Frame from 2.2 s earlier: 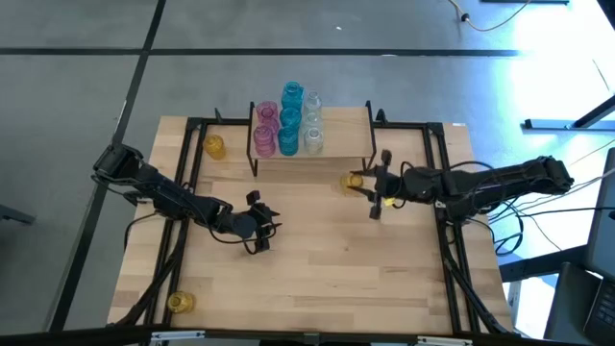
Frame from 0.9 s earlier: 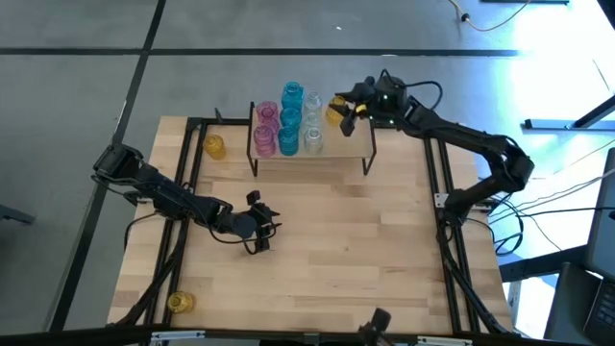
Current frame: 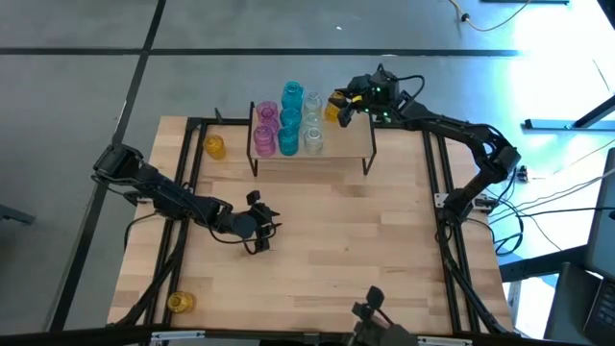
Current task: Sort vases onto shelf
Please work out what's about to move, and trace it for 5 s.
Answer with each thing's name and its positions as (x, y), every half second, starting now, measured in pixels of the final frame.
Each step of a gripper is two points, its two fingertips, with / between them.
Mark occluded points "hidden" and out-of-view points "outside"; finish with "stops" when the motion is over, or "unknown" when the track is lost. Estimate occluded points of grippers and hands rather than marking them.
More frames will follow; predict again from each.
robot's left gripper: (280, 215)/(282, 224) (280, 215)/(282, 224) (280, 216)/(282, 224) (278, 218)/(279, 226) (256, 202)/(259, 210) (225, 175)/(230, 182) (210, 150)/(216, 156) (211, 138)/(217, 143) (210, 143)/(216, 148) stops
robot's right gripper: (331, 99)/(336, 93) (329, 101)/(336, 93) (334, 94)/(342, 82) (334, 170)/(334, 153) (342, 224)/(339, 206) (349, 246)/(344, 229) (347, 240)/(344, 223) stops

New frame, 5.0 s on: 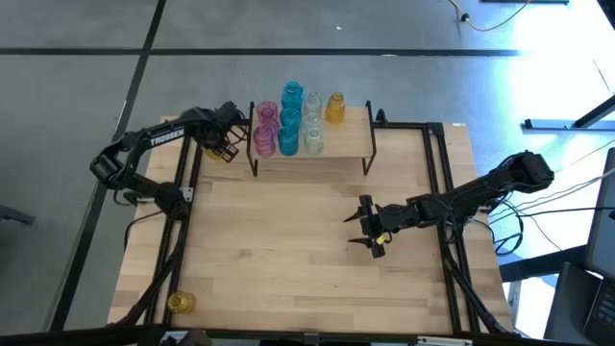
round yellow glass vase: (214, 148) (214, 148) (210, 151) hidden (242, 194) (265, 209) hidden hidden hidden (300, 217) (300, 217)
robot's left gripper: (212, 145)/(218, 149) (213, 146)/(216, 149) (210, 150)/(213, 152) (204, 159)/(206, 161) (223, 179)/(225, 183) (257, 205)/(258, 208) (290, 213)/(290, 217) (298, 216)/(299, 221) (304, 214)/(304, 225) (288, 212)/(289, 222) (290, 215)/(291, 225)
robot's right gripper: (347, 239)/(344, 222) (347, 238)/(344, 220) (347, 238)/(344, 220) (347, 238)/(344, 220) (347, 238)/(344, 220) (346, 236)/(344, 219) (347, 235)/(344, 218) (347, 235)/(344, 218) (347, 235)/(344, 218) (346, 235)/(343, 218) (327, 231)/(326, 213)

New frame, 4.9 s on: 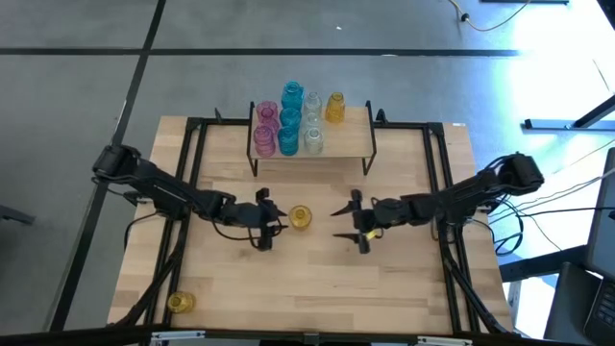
round yellow glass vase: (300, 217) (302, 218) (303, 219) (305, 219) (315, 207) (332, 176) (350, 145) (342, 135) (335, 127) stops
robot's right gripper: (333, 233)/(332, 216) (303, 231)/(302, 213) (297, 227)/(298, 211) (297, 224)/(297, 214) (307, 221)/(307, 210) (335, 190)/(337, 178) (343, 146)/(348, 135) (336, 124)/(342, 115) (328, 126)/(334, 117) (327, 125)/(336, 112) (335, 140)/(343, 123)

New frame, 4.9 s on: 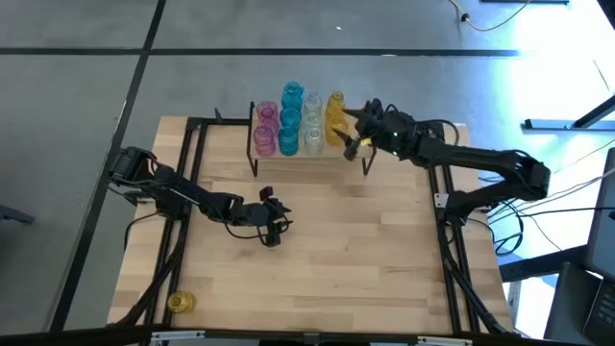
robot's left gripper: (291, 212)/(293, 222) (291, 212)/(293, 222) (291, 212)/(293, 222) (291, 212)/(293, 222) (293, 218)/(294, 227) (244, 250)/(245, 260) (208, 269)/(213, 278) (184, 283)/(190, 292) (172, 289)/(177, 299) (175, 290)/(179, 301) (197, 283)/(198, 286)
robot's right gripper: (332, 128)/(341, 112) (334, 170)/(338, 152) (334, 157)/(339, 140) (333, 153)/(338, 136) (336, 203)/(335, 184) (342, 228)/(340, 209) (345, 239)/(342, 220) (351, 253)/(347, 234) (350, 246)/(348, 227) stops

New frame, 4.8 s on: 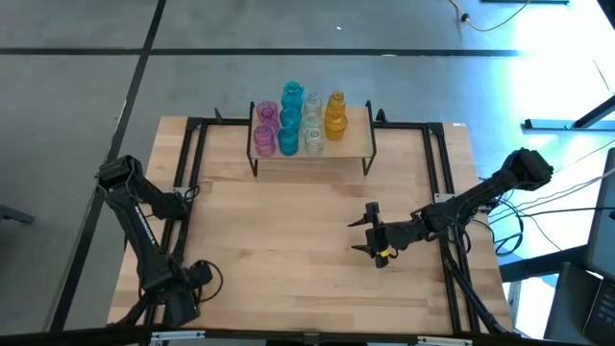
robot's left gripper: (185, 288)/(187, 295) (228, 263)/(228, 265) (282, 227)/(283, 229) (298, 222)/(298, 225) (300, 221)/(301, 227) (297, 220)/(298, 229) (276, 228)/(278, 237) (285, 223)/(288, 231) stops
robot's right gripper: (351, 246)/(349, 227) (351, 245)/(349, 227) (352, 243)/(349, 224) (349, 228)/(348, 210) (349, 230)/(348, 212) (346, 232)/(344, 214) (322, 238)/(321, 219) (299, 240)/(300, 221) (297, 235)/(297, 219) (297, 232)/(297, 225) (300, 230)/(300, 223)

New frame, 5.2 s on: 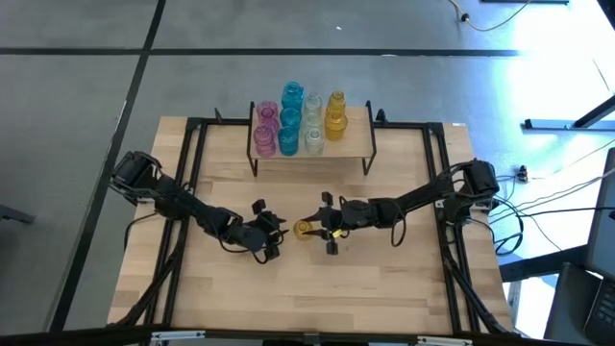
small yellow glass vase: (304, 230) (305, 230) (306, 230) (313, 219) (328, 191) (336, 161) (336, 147) stops
robot's right gripper: (302, 230)/(302, 222) (305, 231)/(305, 221) (301, 234)/(301, 219) (301, 228)/(302, 220) (318, 203)/(319, 195) (333, 154)/(337, 146) (331, 144)/(335, 136) stops

